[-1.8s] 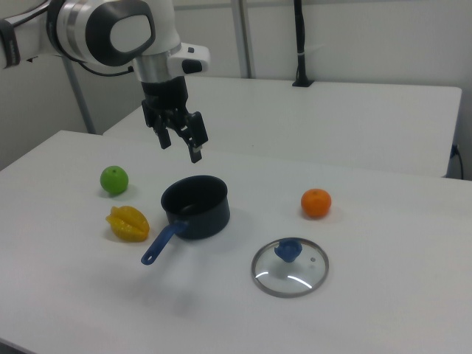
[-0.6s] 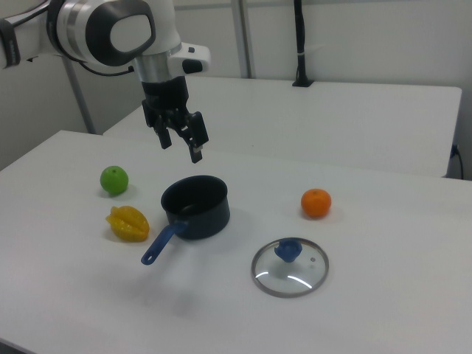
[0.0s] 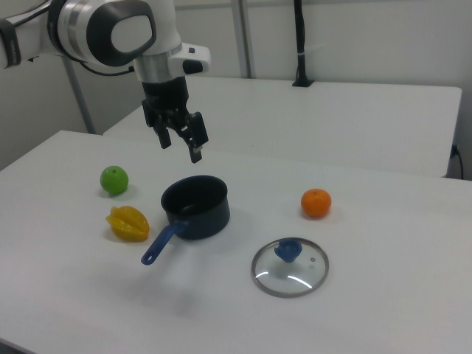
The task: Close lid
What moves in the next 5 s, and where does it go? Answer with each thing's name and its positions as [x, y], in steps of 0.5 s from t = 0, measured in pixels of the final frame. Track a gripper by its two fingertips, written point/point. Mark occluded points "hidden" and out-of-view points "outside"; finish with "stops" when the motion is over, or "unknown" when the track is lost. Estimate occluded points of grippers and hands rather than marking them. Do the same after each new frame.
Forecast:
glass lid with blue knob: [290, 266] [290, 266] [290, 266] [290, 266] [290, 266] [290, 266] [290, 266] [291, 266] [292, 257] [270, 230] [242, 200]
gripper: [202, 160]/[174, 147] [198, 155]/[171, 141] [192, 168]/[163, 155] [253, 211]/[220, 196] [302, 252]/[269, 237] [312, 258]/[281, 245] [309, 258]/[280, 247] [308, 257]/[285, 248] [309, 249]/[287, 242] [300, 226]/[278, 218] [255, 188]/[235, 182]

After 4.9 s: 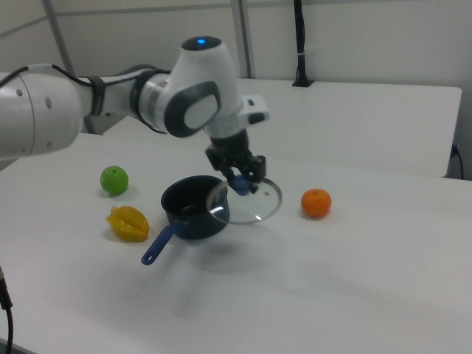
glass lid with blue knob: [244, 200] [225, 196] [205, 193] [190, 191] [192, 192] [194, 193] stops
gripper: [261, 191]/[241, 185] [216, 173]/[197, 169] [204, 175]/[186, 172] [204, 180]/[186, 176] [207, 184]/[190, 181] [208, 183]/[190, 180] [213, 178]/[196, 175] [212, 181]/[195, 178] [209, 185]/[192, 182] [209, 186]/[191, 183] [211, 187]/[185, 182]

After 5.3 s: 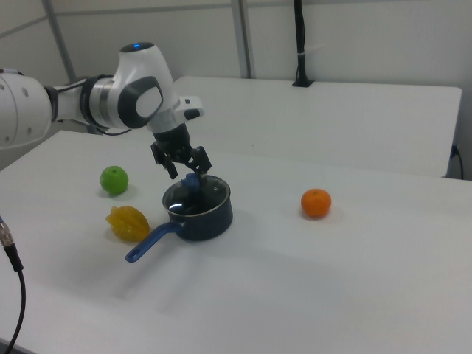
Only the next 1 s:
gripper: [210, 183]/[183, 178] [198, 174]/[171, 167] [196, 162]/[168, 152]

